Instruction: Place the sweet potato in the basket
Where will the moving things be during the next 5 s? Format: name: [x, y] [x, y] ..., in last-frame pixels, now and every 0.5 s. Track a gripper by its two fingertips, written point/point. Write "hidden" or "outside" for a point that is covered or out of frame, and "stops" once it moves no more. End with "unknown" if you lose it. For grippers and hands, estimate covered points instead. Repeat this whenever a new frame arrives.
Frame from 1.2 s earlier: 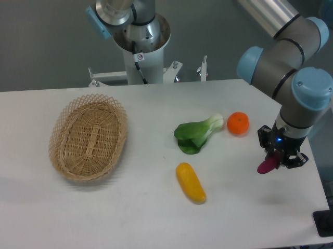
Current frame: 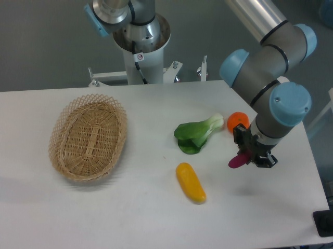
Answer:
purple sweet potato: [243, 158] [217, 160] [181, 156] [121, 134] [98, 131] [90, 133] [90, 135] [91, 141] stops
gripper: [244, 159]/[243, 157] [231, 173]/[230, 172] [186, 156]/[185, 154] [116, 135]/[115, 134] [97, 132]/[96, 131] [90, 136]/[88, 133] [90, 139]/[88, 134] [94, 147]/[84, 130] [114, 155]/[98, 134] [170, 161]/[152, 140] [230, 161]/[208, 141]

